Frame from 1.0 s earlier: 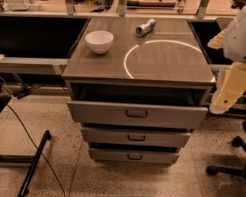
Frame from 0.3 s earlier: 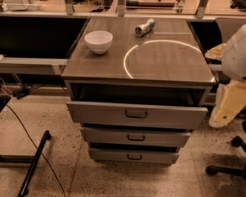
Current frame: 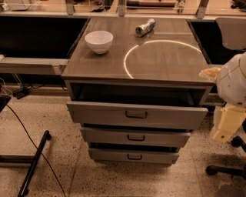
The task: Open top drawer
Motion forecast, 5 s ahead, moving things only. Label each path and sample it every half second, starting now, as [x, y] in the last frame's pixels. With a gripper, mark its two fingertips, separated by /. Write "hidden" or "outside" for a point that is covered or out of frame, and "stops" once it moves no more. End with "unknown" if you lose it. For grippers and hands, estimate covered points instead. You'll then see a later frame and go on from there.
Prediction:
grey drawer with black handle: [137, 105] [137, 105] [137, 105] [137, 105] [137, 105] [137, 105] [137, 107] [137, 111] [137, 119] stops
robot gripper with yellow fingers: [199, 74]/[216, 140] [191, 81]/[209, 144] [173, 95]/[188, 146] [167, 97]/[178, 143] [160, 100]/[169, 140] [160, 103]/[166, 137] [161, 106]/[167, 139] [163, 110]/[172, 144] [170, 119]/[181, 155] [165, 114]/[176, 145] [156, 115]/[164, 138]

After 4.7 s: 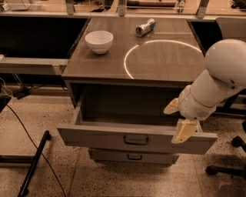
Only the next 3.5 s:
grey drawer with black handle: [137, 121] [137, 121] [137, 121] [137, 122] [137, 124] [137, 128] [137, 131] [137, 132]
robot gripper with yellow fingers: [164, 112]/[175, 142] [152, 116]/[159, 136] [139, 120]/[144, 130] [130, 124]/[134, 128] [130, 130]/[133, 134] [131, 137]/[135, 141] [138, 142]/[142, 147] [143, 143]/[147, 148]

